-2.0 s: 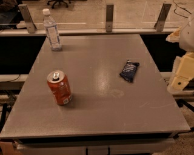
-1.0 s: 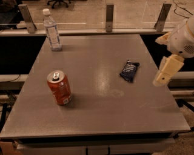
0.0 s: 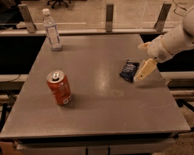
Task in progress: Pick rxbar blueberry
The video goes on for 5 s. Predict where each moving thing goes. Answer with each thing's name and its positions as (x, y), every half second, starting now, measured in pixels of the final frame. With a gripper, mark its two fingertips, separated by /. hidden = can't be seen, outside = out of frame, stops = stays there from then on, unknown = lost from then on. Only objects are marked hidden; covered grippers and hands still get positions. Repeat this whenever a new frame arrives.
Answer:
dark blue rxbar blueberry: (130, 71) (129, 69) (127, 64) (126, 61) stops
robot gripper: (135, 80)/(139, 47) (130, 76)/(132, 54) (127, 68)/(129, 58) (127, 60)/(128, 58) (128, 58)/(128, 56) (127, 61)/(127, 56) (128, 67)/(128, 53) (128, 74)/(129, 44) (128, 73)/(131, 42) (124, 68)/(127, 48) (123, 66)/(126, 52)

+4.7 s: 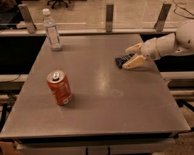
robot gripper: (123, 67)/(126, 51) (123, 66)/(126, 52) (123, 65)/(125, 54) (123, 65)/(125, 56) (123, 65)/(125, 56) (123, 65)/(125, 56) (123, 65)/(125, 56) (123, 65)/(125, 56) (123, 65)/(127, 50) (127, 67)/(135, 43) (135, 67)/(142, 39)

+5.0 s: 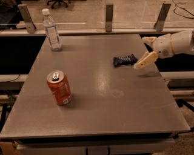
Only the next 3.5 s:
dark blue rxbar blueberry: (125, 61) (125, 61) (125, 61) (125, 60) (125, 60) (126, 58) (125, 49) (123, 39)
robot gripper: (135, 67)/(142, 39) (133, 66)/(140, 41) (131, 66)/(137, 43) (129, 64)/(134, 47) (128, 63)/(131, 51) (127, 59)/(129, 53) (127, 49)/(127, 45) (125, 37)/(125, 34)

